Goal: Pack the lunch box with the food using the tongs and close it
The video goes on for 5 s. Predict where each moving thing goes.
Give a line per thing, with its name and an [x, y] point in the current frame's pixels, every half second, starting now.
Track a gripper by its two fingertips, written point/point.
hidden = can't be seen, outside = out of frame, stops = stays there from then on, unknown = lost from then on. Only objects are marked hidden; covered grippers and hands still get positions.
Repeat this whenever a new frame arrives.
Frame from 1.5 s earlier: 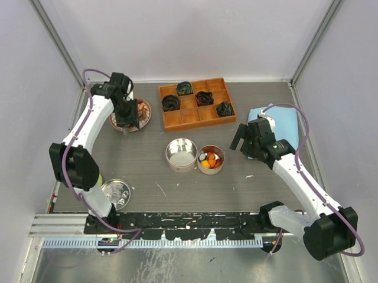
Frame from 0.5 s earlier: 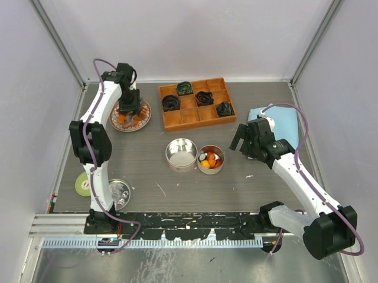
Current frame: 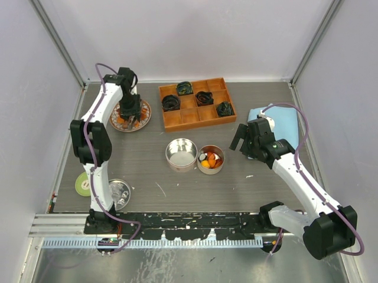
metal tongs: [134, 114] [134, 114] [134, 113] [147, 122] [171, 138] [192, 153] [199, 159] [199, 158] [195, 153] [174, 137] [145, 121]
reddish-brown meat chunk: [140, 105] [140, 104] [140, 103] [157, 113] [186, 129] [210, 146] [218, 154] stops
robot's left gripper: [131, 121]/[139, 121] [133, 121]/[139, 120] [131, 118]/[136, 117] [134, 117]/[139, 116] [168, 141]/[174, 141] [190, 160]/[196, 162] [194, 166]/[201, 169] [193, 164]/[203, 167] [190, 159]/[199, 162] [164, 139]/[174, 140] [137, 126]/[147, 126]

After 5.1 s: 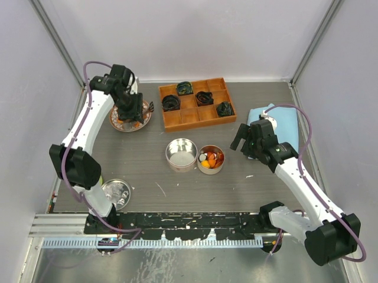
metal tongs: [139, 116] [135, 113] [131, 110] [126, 103] [128, 104] [130, 109] [130, 111] [130, 110] [154, 128] [181, 152] [188, 163]
dark red curved sausage: hidden hidden [136, 100] [136, 100] [136, 100] [136, 101] [136, 97] [139, 97] [171, 116] [203, 144] [211, 158]
robot's left gripper: [133, 122]/[142, 122] [129, 119]/[137, 118] [128, 115]/[136, 113] [124, 110]/[132, 106] [126, 110]/[134, 106] [130, 114]/[136, 111] [131, 115]/[134, 113] [130, 115]/[134, 113] [153, 133]/[157, 132] [181, 161]/[185, 161] [187, 170]/[192, 171]

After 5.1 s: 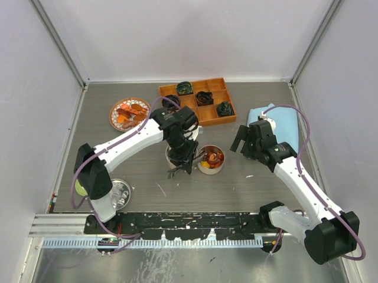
metal tongs: [188, 165] [189, 162] [194, 160] [192, 162] [193, 163] [189, 150] [167, 127] [153, 121] [138, 114] stops
robot's left gripper: [185, 171]/[190, 173] [184, 168]/[192, 171] [189, 168]/[195, 170] [186, 172]/[191, 174] [188, 167]/[194, 170] [192, 163]/[198, 166] [149, 132]/[156, 131] [132, 127]/[139, 125] [132, 117]/[139, 115] [133, 121]/[140, 120] [136, 124]/[142, 123]

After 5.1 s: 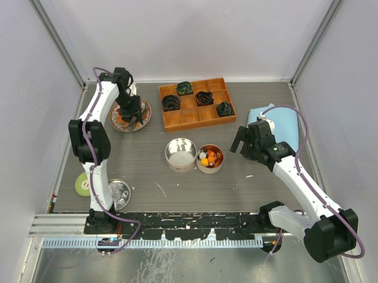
metal tongs: [136, 116] [135, 115] [134, 117] [134, 117] [133, 115] [139, 115] [161, 129] [189, 154] [186, 161] [187, 159] [186, 153]
striped bacon piece: [144, 110] [143, 109] [142, 108] [142, 108] [141, 106] [150, 104] [175, 116] [207, 144] [202, 151] [202, 154] [202, 155]
robot's left gripper: [135, 125]/[142, 123] [132, 123]/[139, 122] [133, 126]/[139, 125] [133, 127]/[139, 125] [134, 123]/[138, 121] [136, 123]/[140, 122] [165, 137]/[169, 137] [186, 162]/[191, 163] [181, 168]/[186, 170] [181, 165]/[188, 168] [180, 157]/[188, 160]

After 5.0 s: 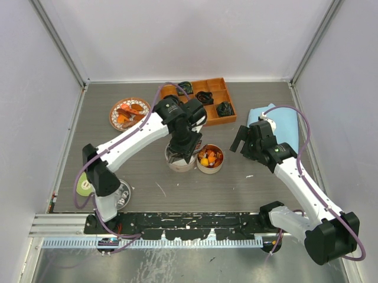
metal tongs: [187, 154] [167, 136] [132, 123] [129, 120] [128, 118] [128, 117] [127, 121] [124, 124] [124, 126] [126, 127] [128, 123]
robot's left gripper: [181, 158]/[188, 161] [165, 141]/[172, 143] [132, 134]/[140, 132] [127, 127]/[135, 125] [126, 125]/[133, 123] [125, 122]/[132, 120] [127, 130]/[134, 128] [124, 134]/[131, 131] [125, 139]/[133, 135] [131, 139]/[136, 133] [134, 136]/[138, 128]

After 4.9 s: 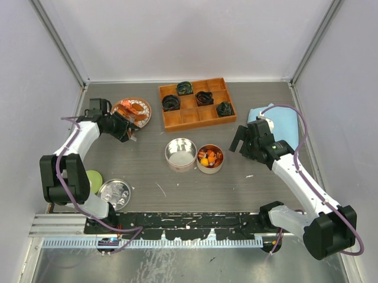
metal tongs: [128, 124] [129, 121] [129, 121] [127, 122] [150, 132] [158, 152] [163, 163] [166, 165] [164, 157] [151, 138] [131, 122]
brown chicken piece: [123, 110] [124, 108] [124, 108] [125, 107] [162, 111] [177, 136] [185, 151] [187, 156] stops
robot's left gripper: [134, 136]/[138, 128] [135, 132]/[137, 126] [134, 131]/[136, 126] [131, 128]/[133, 124] [153, 140]/[156, 138] [161, 165]/[164, 164] [164, 174]/[167, 174] [167, 174]/[171, 173] [165, 165]/[171, 164] [154, 148]/[160, 146] [126, 127]/[132, 123]

